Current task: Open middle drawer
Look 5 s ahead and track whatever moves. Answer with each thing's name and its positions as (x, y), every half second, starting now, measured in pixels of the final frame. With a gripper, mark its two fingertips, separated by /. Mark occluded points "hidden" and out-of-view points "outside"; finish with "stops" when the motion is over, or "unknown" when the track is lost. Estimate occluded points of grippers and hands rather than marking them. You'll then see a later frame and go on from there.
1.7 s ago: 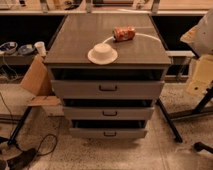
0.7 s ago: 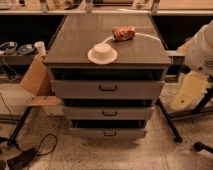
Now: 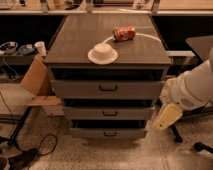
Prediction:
robot gripper: (157, 127)/(166, 81) (147, 132)/(161, 95) (141, 134)/(158, 101) (134, 135)/(152, 105) (127, 135)/(145, 107) (121, 133)/(139, 108) (117, 128)/(130, 111) (115, 121)/(122, 114) (113, 117)/(117, 113) (109, 114)/(112, 112) (104, 112)/(107, 110)

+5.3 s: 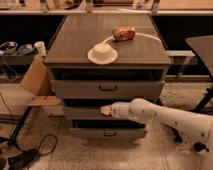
robot gripper: (101, 110)/(103, 108) (98, 108)/(100, 106) (97, 107)/(98, 105) (95, 107)/(96, 105) (94, 107)/(95, 105) (92, 107)/(94, 105) (91, 107)/(92, 105) (88, 107)/(90, 105) (86, 107)/(87, 105) (86, 107)/(87, 105) (89, 107)/(90, 105)

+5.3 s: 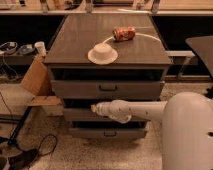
grey drawer with black handle: (109, 111) (109, 112) (109, 113) (109, 113) (109, 113) (109, 114) stops
robot gripper: (91, 108)/(93, 106) (94, 110)/(95, 108) (95, 112)/(96, 110) (95, 113)/(96, 110) (96, 113)/(97, 111) (96, 115)/(97, 113) (96, 117)/(97, 115) (100, 117)/(101, 114) (102, 115)/(103, 113) (101, 113)/(102, 111) (98, 113)/(99, 110)

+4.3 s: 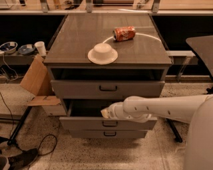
grey drawer with black handle: (109, 116) (109, 116) (109, 116) (109, 116) (109, 116) (109, 116) (109, 116) (109, 117) (109, 120) (109, 121) (109, 122)
robot gripper: (102, 113)/(103, 111) (99, 113)/(100, 110) (95, 113)/(97, 110) (92, 113)/(93, 111) (90, 113)/(91, 111) (89, 114)/(90, 112) (88, 114)/(89, 112) (86, 117)/(87, 115) (82, 123)/(83, 121) (84, 125)/(85, 124) (86, 128)/(87, 126)

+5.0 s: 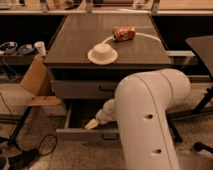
grey drawer with black handle: (109, 122) (109, 123) (109, 125) (109, 126) (109, 126) stops
robot gripper: (86, 128)/(87, 126) (87, 131)/(88, 130) (89, 134)/(90, 133) (90, 137)/(92, 135) (93, 138)/(95, 137) (97, 140)/(98, 139) (100, 141)/(101, 140) (103, 142)/(104, 141) (105, 142)/(107, 141) (109, 142)/(111, 139) (113, 140)/(113, 131)

